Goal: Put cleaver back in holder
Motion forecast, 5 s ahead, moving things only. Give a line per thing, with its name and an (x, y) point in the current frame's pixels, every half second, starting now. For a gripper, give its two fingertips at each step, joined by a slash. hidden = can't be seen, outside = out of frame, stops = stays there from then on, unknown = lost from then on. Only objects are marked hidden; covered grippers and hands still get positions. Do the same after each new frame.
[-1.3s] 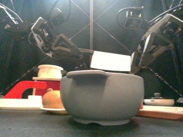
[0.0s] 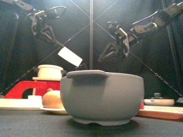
white-bladed toy cleaver: (68, 55) (68, 61) (69, 67) (69, 67) (70, 68) (70, 68) (69, 67) (70, 68) (70, 69) (72, 71) (73, 71)
left gripper: (56, 46)/(58, 44) (57, 52)/(59, 50) (57, 57)/(59, 55) (57, 58)/(59, 56) (57, 59)/(59, 57) (57, 59)/(59, 57) (57, 58)/(59, 57) (57, 59)/(59, 57) (58, 61)/(59, 59) (59, 62)/(61, 60) (62, 61)/(64, 59)
right gripper: (100, 61)/(98, 60) (101, 68)/(98, 67) (101, 74)/(98, 73) (102, 76)/(98, 74) (103, 77)/(99, 75) (104, 78)/(99, 76) (104, 79)/(98, 76) (103, 79)/(98, 77) (102, 79)/(97, 77) stops

